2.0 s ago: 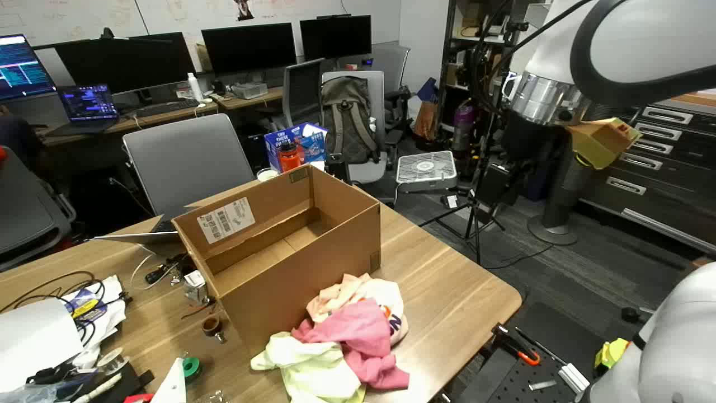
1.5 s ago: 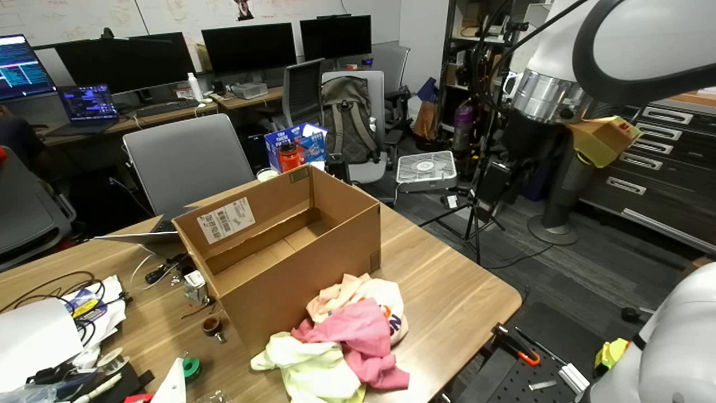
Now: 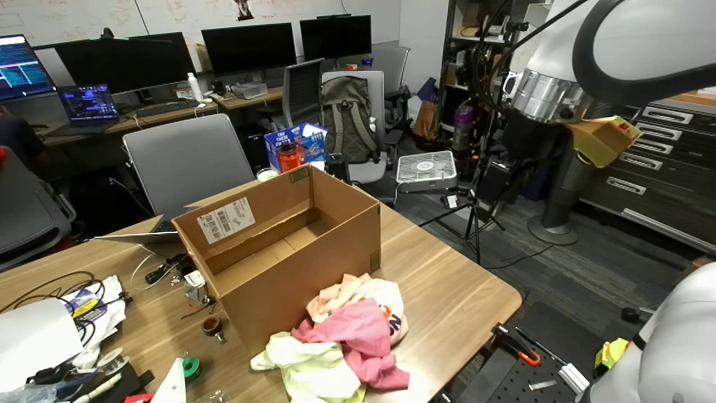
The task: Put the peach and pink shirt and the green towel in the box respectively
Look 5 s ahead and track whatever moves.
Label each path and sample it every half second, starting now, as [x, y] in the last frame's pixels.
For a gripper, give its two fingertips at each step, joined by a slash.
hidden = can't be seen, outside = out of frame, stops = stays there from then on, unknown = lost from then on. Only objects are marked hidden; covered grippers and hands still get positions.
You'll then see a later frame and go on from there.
gripper: [507, 201]/[483, 218] [507, 201]/[483, 218] [507, 205]/[483, 222] [506, 209]/[483, 228] [483, 241]/[466, 266] [442, 256]/[428, 284] [435, 265]/[421, 291] [432, 284]/[420, 312] [406, 287]/[393, 315] [391, 285]/[378, 311] [389, 290]/[375, 314]

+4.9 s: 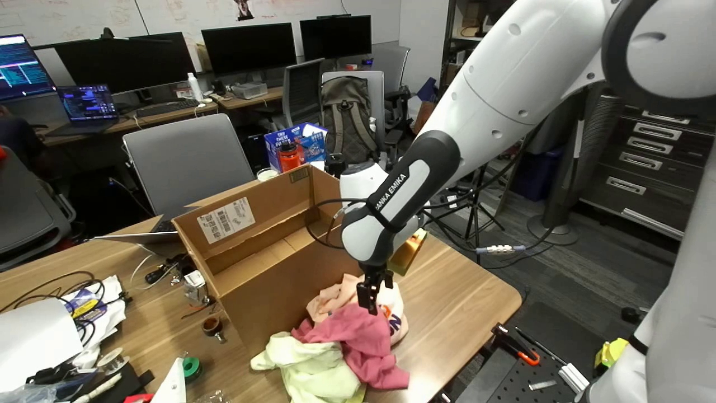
pink shirt: [358, 341] [358, 341] [358, 341] [358, 341] [358, 341] [358, 342] [359, 343] [359, 342] [357, 339] [355, 335] [352, 324]
gripper: [389, 288]/[375, 312] [389, 298]/[375, 323] [383, 312]/[368, 338] [376, 317]/[360, 343] [380, 314]/[364, 338] [383, 314]/[368, 339] [392, 318]/[377, 343] [387, 327]/[380, 340] [375, 323]/[374, 325] [362, 296]/[361, 298] [353, 272]/[352, 274]

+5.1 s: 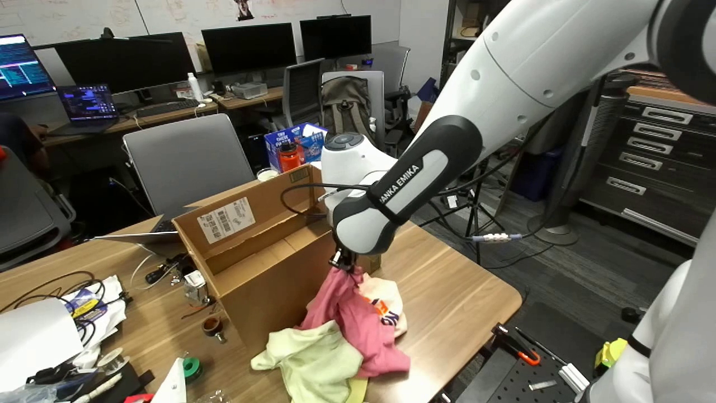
pink shirt: [351, 322] [351, 299] [342, 286] [332, 273] [324, 237] [309, 185] [295, 158] [301, 171] [311, 196] [313, 219] [305, 240]
gripper: [352, 268]/[351, 271] [344, 236]/[343, 238] [335, 211]/[333, 213] [328, 192]/[326, 194] [319, 150]/[317, 152] [307, 93]/[304, 95] [297, 64]/[294, 66] [304, 87]/[301, 89] [313, 116]/[311, 118] [321, 110]/[303, 124] [340, 126]/[313, 147]

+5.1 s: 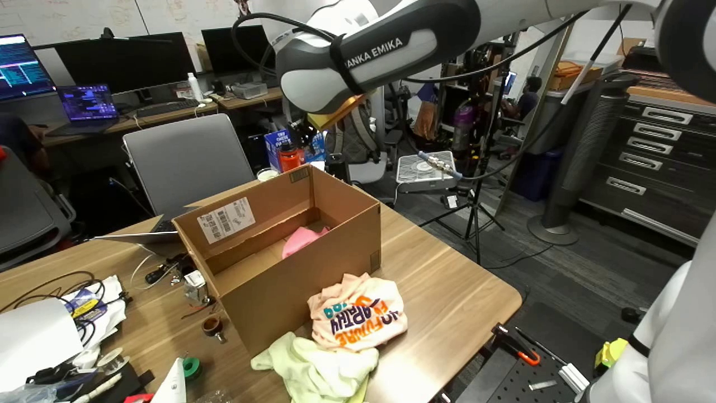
gripper: [341, 129]/[314, 150] [358, 140]/[330, 163] [377, 163]/[350, 187] [389, 192]/[362, 216] [388, 215]/[361, 237] [388, 230]/[361, 252] [393, 248]/[367, 270] [393, 270]/[369, 294] [389, 288]/[367, 313] stops

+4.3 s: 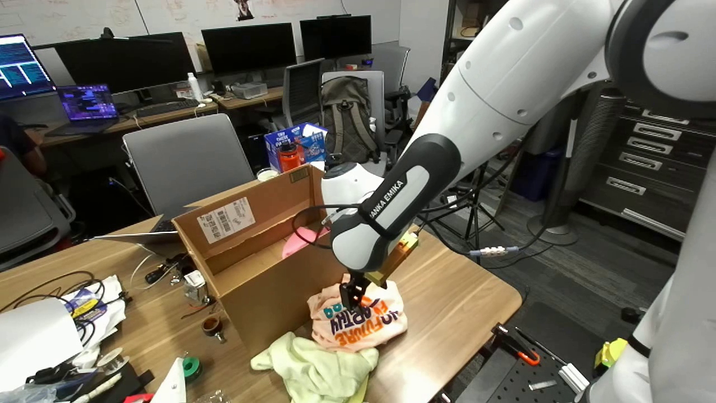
gripper: [383, 288]/[362, 312] [382, 285]/[361, 308] [384, 292]/[364, 316] [380, 296]/[360, 319] [380, 301]/[361, 324] [381, 301]/[363, 323] [387, 303]/[370, 325] [384, 308]/[372, 323] [376, 310]/[374, 312] [371, 294]/[370, 295] [368, 276]/[367, 277]

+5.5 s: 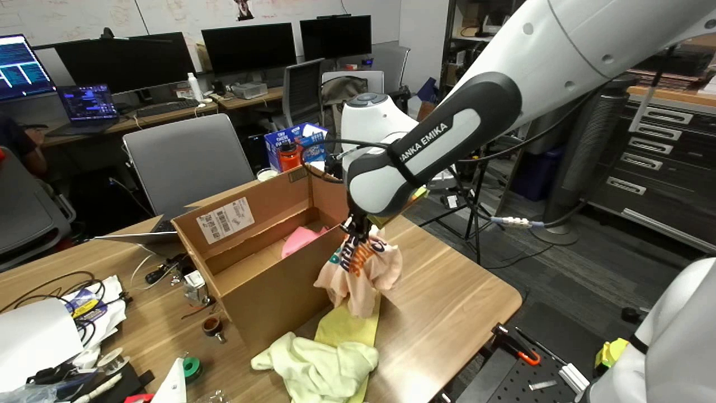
peach printed shirt: [359, 270] [361, 238] [354, 206] [331, 180] [333, 187] [335, 196] [328, 199] [315, 200] [302, 193] [288, 179] [287, 231]
gripper: [364, 240]/[363, 241] [364, 201]/[363, 202] [354, 163]/[353, 164] [335, 133]/[334, 134] [336, 143]/[334, 144] [339, 159]/[338, 160] [321, 162]/[320, 163] [308, 156]/[307, 157] [308, 155]/[307, 156] [292, 138]/[291, 139] [299, 132]/[288, 142]

